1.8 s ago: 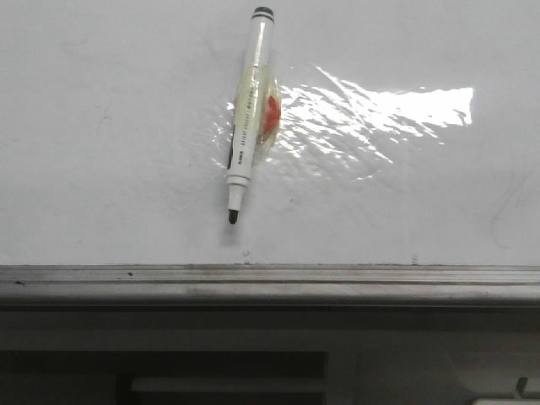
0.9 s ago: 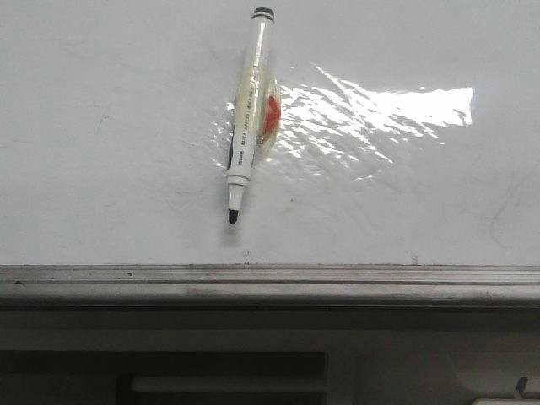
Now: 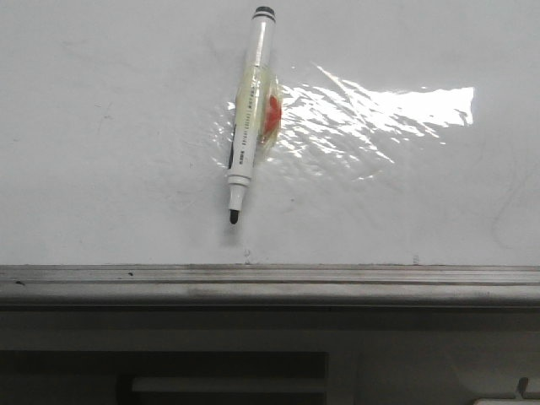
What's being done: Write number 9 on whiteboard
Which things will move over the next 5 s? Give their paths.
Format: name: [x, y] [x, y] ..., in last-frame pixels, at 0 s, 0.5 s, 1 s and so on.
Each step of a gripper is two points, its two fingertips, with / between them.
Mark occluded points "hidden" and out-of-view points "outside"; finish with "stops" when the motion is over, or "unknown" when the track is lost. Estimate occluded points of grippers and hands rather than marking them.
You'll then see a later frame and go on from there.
white marker with taped red magnet: [251, 114] [251, 114] [253, 113] [254, 113] [247, 99] [240, 85] [234, 95] [228, 126] [224, 119] [241, 88] [290, 56]
left gripper: outside outside outside [240, 110]/[175, 128] [223, 149]/[179, 153] [207, 189]/[182, 178] [179, 252]/[176, 215] [150, 316]/[163, 252] [144, 314]/[157, 244] [140, 299]/[152, 224] outside
right gripper: outside outside outside outside outside outside outside [344, 96]/[328, 79] [115, 122]/[183, 101] [147, 88]/[198, 76] outside

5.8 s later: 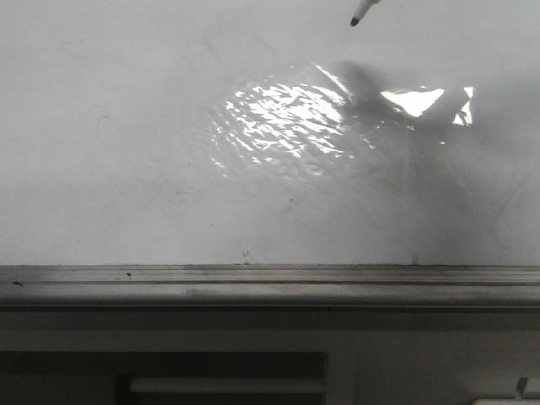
white marker with taped red magnet: [368, 3] [373, 3] [378, 3] [395, 23] [461, 120] [472, 48] [457, 58] [416, 52] [395, 43] [353, 33] [318, 31]
left gripper: outside outside outside outside outside outside [271, 245]/[239, 145] [406, 253]/[354, 181] [382, 221]/[337, 162] [385, 181]/[317, 137] [373, 154]/[299, 123]
right gripper: outside outside outside outside [423, 139]/[451, 118] outside [499, 2]/[510, 0] outside outside outside outside

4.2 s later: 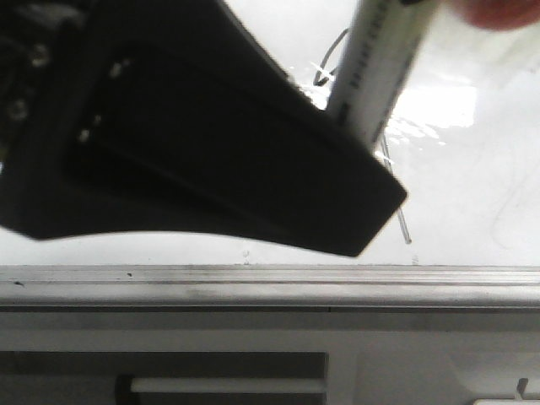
white marker with taped red magnet: [395, 44] [325, 25] [314, 35] [289, 93] [263, 150] [258, 94] [253, 37] [242, 5] [216, 14] [222, 40] [260, 66]
left gripper: [383, 224]/[337, 165] [386, 152]/[304, 118] [364, 155]/[295, 127] [326, 261]/[268, 209] [287, 367]/[240, 291] outside outside outside [249, 43]/[218, 48] [254, 90]/[226, 98] [295, 116]/[264, 126]

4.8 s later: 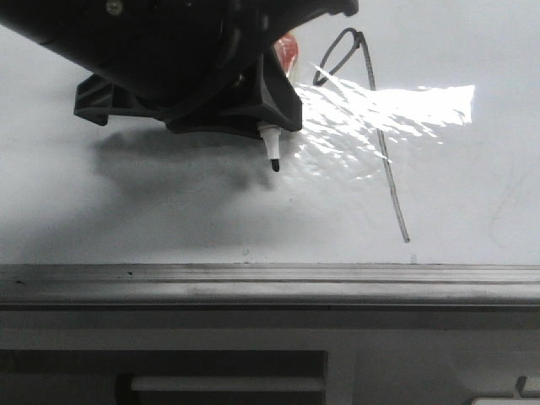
left gripper: [294, 118]/[265, 127] [296, 113]/[262, 125] [298, 107]/[259, 124] [300, 103]/[256, 123] outside outside outside outside outside outside outside

